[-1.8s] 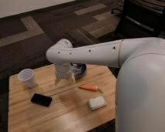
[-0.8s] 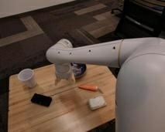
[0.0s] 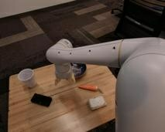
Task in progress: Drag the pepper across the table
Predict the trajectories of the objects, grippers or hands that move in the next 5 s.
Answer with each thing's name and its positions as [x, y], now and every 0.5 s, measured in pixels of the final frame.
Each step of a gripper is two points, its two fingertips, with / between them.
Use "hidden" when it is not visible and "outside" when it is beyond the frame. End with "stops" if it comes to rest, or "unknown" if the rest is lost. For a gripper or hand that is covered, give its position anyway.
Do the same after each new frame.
robot's right gripper: [58, 87]/[74, 86] [58, 87]/[74, 86] [58, 87]/[74, 86] [58, 87]/[74, 86] [62, 87]/[78, 85] [66, 88]/[82, 87] [69, 89]/[84, 88] [71, 89]/[85, 89] [73, 90]/[88, 89] [76, 90]/[89, 89] [77, 90]/[90, 89]

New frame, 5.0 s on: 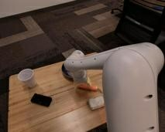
orange pepper: [88, 88] [89, 89] [90, 90] [90, 90] [89, 90] [89, 90] [89, 90] [89, 90] [89, 90] [90, 91] hidden
robot's right gripper: [77, 90]/[90, 89] [80, 91]/[94, 91] [88, 91]/[102, 92] [83, 88]/[97, 90] [83, 86]/[96, 90] [83, 86]/[96, 90] [83, 86]/[97, 90] [82, 90]/[97, 91] [80, 92]/[94, 92] [88, 95]/[102, 98] [106, 92]/[120, 98]

